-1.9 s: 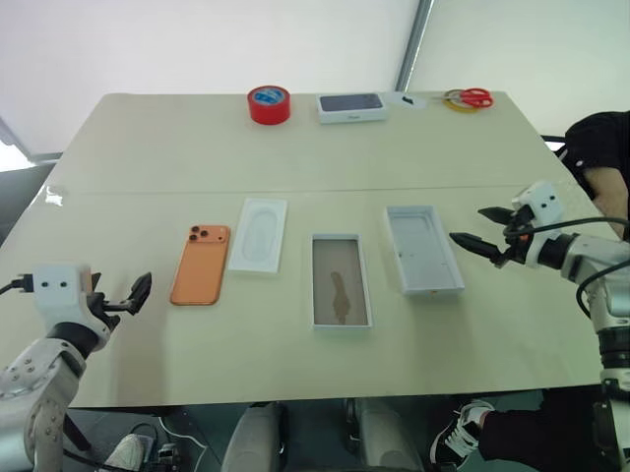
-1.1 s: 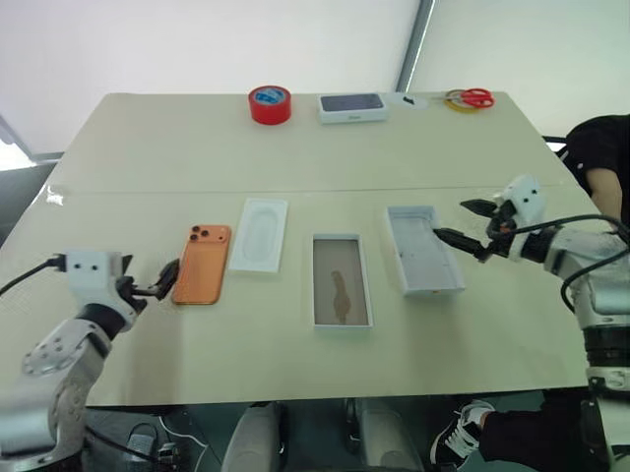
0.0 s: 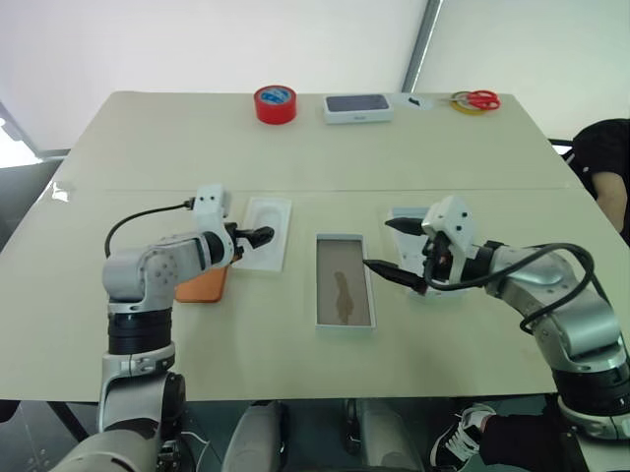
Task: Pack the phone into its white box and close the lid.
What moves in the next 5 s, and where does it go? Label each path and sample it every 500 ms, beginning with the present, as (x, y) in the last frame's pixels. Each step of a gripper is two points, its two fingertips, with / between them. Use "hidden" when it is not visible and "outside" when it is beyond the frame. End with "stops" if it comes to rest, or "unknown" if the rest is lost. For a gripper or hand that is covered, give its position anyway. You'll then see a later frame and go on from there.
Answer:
white insert tray: (261, 236) (267, 234) (259, 230) (252, 226) (247, 224) (236, 217) (247, 213) (278, 225) (296, 242) (301, 245) (307, 251)
white box base with brown interior: (343, 281) (343, 281) (343, 281) (343, 281) (340, 278) (328, 261) (317, 254) (309, 251) stops
left gripper: (260, 238)/(274, 230) (258, 235)/(281, 228) (247, 235)/(262, 227) (236, 235)/(244, 225) (229, 236)/(232, 224) (220, 229)/(222, 218) (230, 227)/(232, 214) (264, 238)/(263, 225) (286, 252)/(282, 240) (288, 252)/(303, 237) (254, 219)/(267, 208)
right gripper: (384, 222)/(362, 261) (366, 254)/(354, 300) (358, 273)/(350, 321) (350, 293)/(346, 343) (344, 299)/(341, 343) (332, 283)/(327, 310) (317, 263)/(316, 293) (340, 232)/(334, 266) (365, 225)/(353, 256) (366, 224)/(353, 254) (343, 219)/(342, 222)

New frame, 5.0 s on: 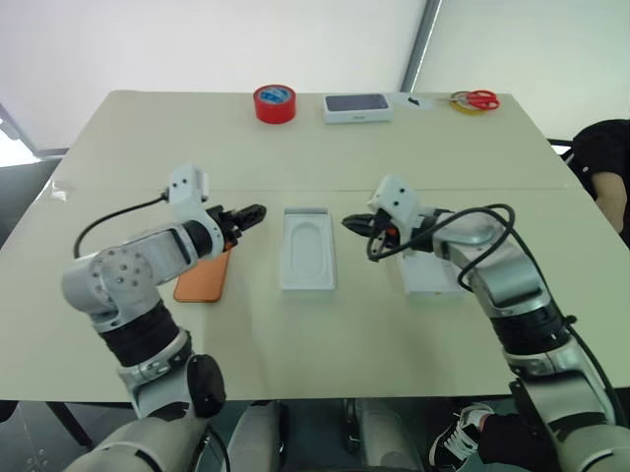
orange phone: (202, 264) (202, 264) (202, 264) (202, 264) (202, 264) (202, 264) (214, 261) (219, 260) (219, 260) (220, 253) (271, 234)
left gripper: (254, 219)/(267, 208) (202, 259)/(227, 275) (215, 272)/(240, 293) (222, 277)/(246, 300) (198, 257)/(229, 271) (186, 271)/(214, 266) (204, 273)/(229, 265) (212, 269)/(233, 256) (216, 267)/(225, 258) (210, 261)/(218, 253) (260, 242)/(266, 234)
right gripper: (343, 219)/(342, 222) (299, 225)/(298, 229) (292, 231)/(291, 235) (289, 232)/(289, 236) (279, 233)/(279, 237) (237, 267)/(237, 271) (230, 272)/(230, 276) (233, 274)/(233, 278) (235, 277)/(235, 281) (260, 259)/(260, 263) (342, 237)/(343, 241)

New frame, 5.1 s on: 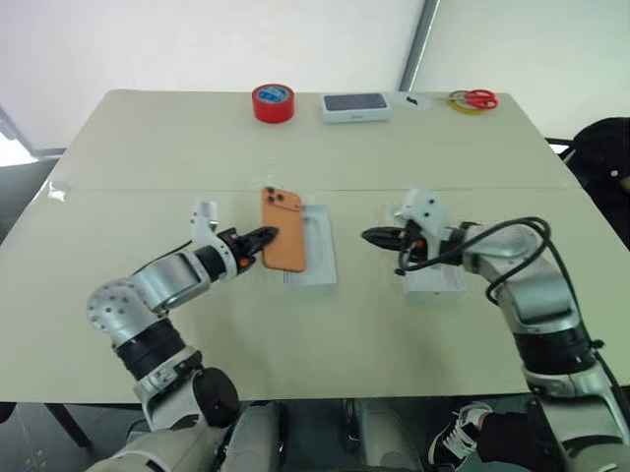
orange phone: (283, 230) (298, 231) (313, 234) (309, 243) (311, 244) (319, 248) (335, 255) (356, 267) stops
white box base with brown interior: (310, 247) (310, 247) (310, 247) (310, 247) (312, 247) (320, 251) (336, 257) (357, 269) stops
left gripper: (273, 238)/(279, 230) (288, 238)/(294, 230) (303, 240)/(309, 232) (278, 239)/(297, 225) (236, 243)/(244, 231) (270, 251)/(275, 243) (306, 261)/(309, 256) (327, 269)/(330, 265) (317, 267)/(319, 264) (298, 262)/(300, 259) (298, 266)/(300, 263)
right gripper: (361, 233)/(362, 237) (374, 236)/(375, 239) (382, 235)/(383, 238) (377, 235)/(378, 239) (365, 237)/(365, 241) (356, 245)/(356, 248) (358, 256)/(358, 260) (380, 268)/(380, 272) (394, 260)/(391, 266) (406, 247)/(397, 255) (397, 248)/(392, 255)

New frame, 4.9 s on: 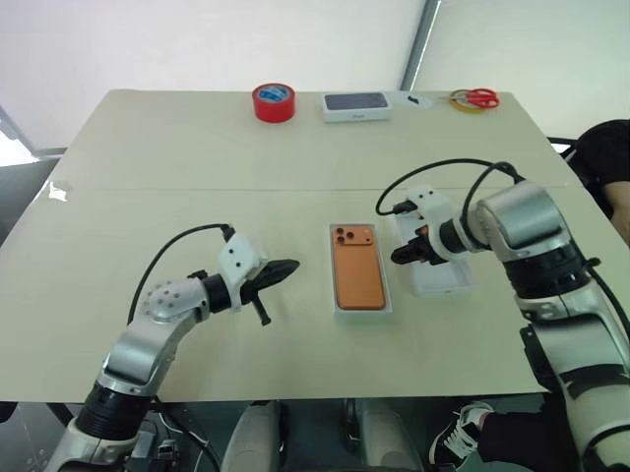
white box lid with orange phone picture: (433, 250) (425, 246) (338, 205) (305, 246) (315, 259) (336, 270) (332, 273) (337, 273) (350, 271) (345, 275) (339, 276)
left gripper: (298, 265)/(300, 263) (296, 268)/(298, 265) (269, 242)/(271, 239) (264, 233)/(266, 229) (299, 241)/(301, 237) (329, 244)/(331, 241) (281, 246)/(282, 243) (303, 286)/(305, 282) (316, 279)/(318, 275) (306, 276)/(308, 272) (300, 278)/(302, 276)
right gripper: (400, 251)/(391, 258) (388, 235)/(395, 247) (321, 197)/(321, 202) (289, 233)/(295, 238) (319, 221)/(324, 226) (360, 221)/(364, 226) (377, 245)/(376, 249) (371, 245)/(371, 249) (374, 249)/(374, 253) (372, 252)/(372, 256) (368, 254)/(368, 258)

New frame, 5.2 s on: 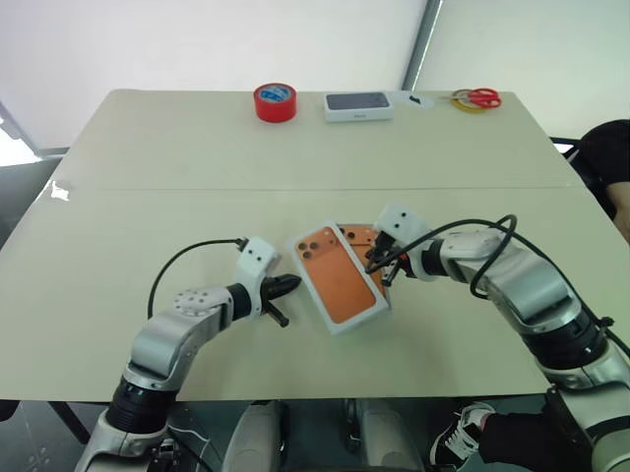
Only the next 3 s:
white box lid with orange phone picture: (337, 276) (348, 273) (354, 268) (361, 265) stops
left gripper: (299, 281)/(301, 278) (312, 276)/(314, 273) (320, 268)/(322, 264) (327, 262)/(329, 258) (331, 258)/(333, 254) (334, 254)/(337, 250) (342, 257)/(344, 254)
right gripper: (366, 254)/(366, 258) (369, 253)/(369, 257) (378, 253)/(378, 257) (385, 255)/(385, 259) (386, 262)/(386, 265) (385, 271)/(385, 275) (379, 285)/(379, 288)

